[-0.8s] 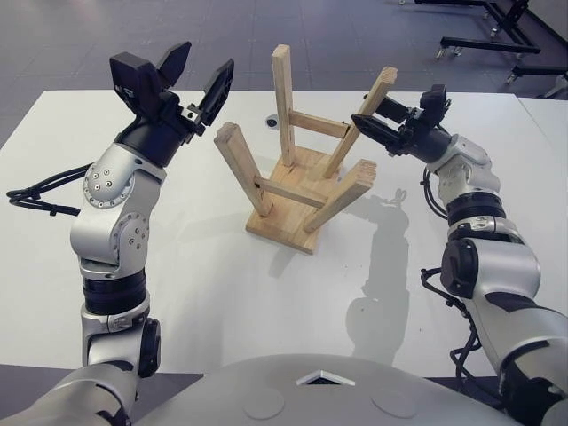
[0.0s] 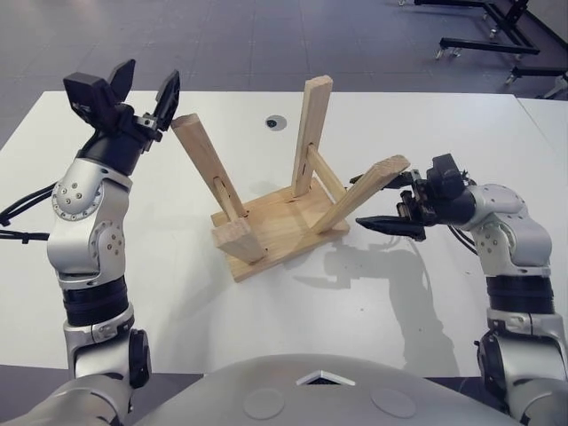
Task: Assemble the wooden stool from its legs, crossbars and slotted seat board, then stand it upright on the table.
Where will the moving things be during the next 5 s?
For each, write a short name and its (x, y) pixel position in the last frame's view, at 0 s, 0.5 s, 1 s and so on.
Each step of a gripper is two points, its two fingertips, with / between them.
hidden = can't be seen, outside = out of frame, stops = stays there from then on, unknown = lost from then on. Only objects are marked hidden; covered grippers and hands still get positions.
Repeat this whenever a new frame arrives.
wooden stool: (285, 192) (278, 203) (289, 197) (289, 197) (289, 196) (288, 192) (289, 199) (290, 247) (293, 227) (290, 227) (284, 227)
left gripper: (134, 59)/(177, 70) (116, 75)/(160, 85) (146, 159)/(179, 183) (208, 231)/(228, 264) (237, 236)/(258, 263) (247, 236)/(259, 251) (251, 244)/(262, 257) (264, 277)/(267, 285) (226, 250)/(238, 262) (199, 250)/(217, 278) (190, 253)/(212, 295)
right gripper: (350, 181)/(355, 220) (342, 205)/(352, 252) (364, 184)/(362, 224) (350, 205)/(348, 240) (336, 212)/(338, 242) (326, 220)/(327, 242) (335, 231)/(336, 246) (356, 250)/(361, 267) (356, 227)/(353, 241) (370, 219)/(368, 236) (371, 220)/(373, 242)

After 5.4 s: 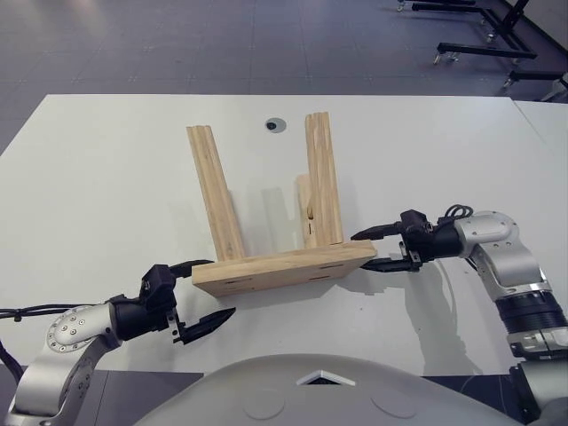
wooden stool: (276, 225) (273, 226) (276, 229) (280, 248) (291, 238) (304, 220) (312, 219) (309, 217) (296, 188) (284, 152) (272, 115)
left gripper: (215, 262)/(236, 308) (222, 264)/(239, 299) (225, 271)/(237, 295) (225, 285)/(236, 298) (212, 265)/(221, 266) (195, 237)/(201, 225) (163, 204)/(171, 192) (225, 287)/(212, 343) (234, 254)/(240, 283) (230, 212)/(246, 237) (225, 170)/(251, 191)
right gripper: (351, 238)/(357, 265) (349, 243)/(351, 275) (338, 256)/(339, 276) (384, 250)/(389, 266) (399, 232)/(403, 237) (406, 211)/(409, 204) (431, 216)/(437, 207) (392, 304)/(420, 338) (352, 271)/(365, 300) (341, 220)/(343, 245) (330, 170)/(321, 190)

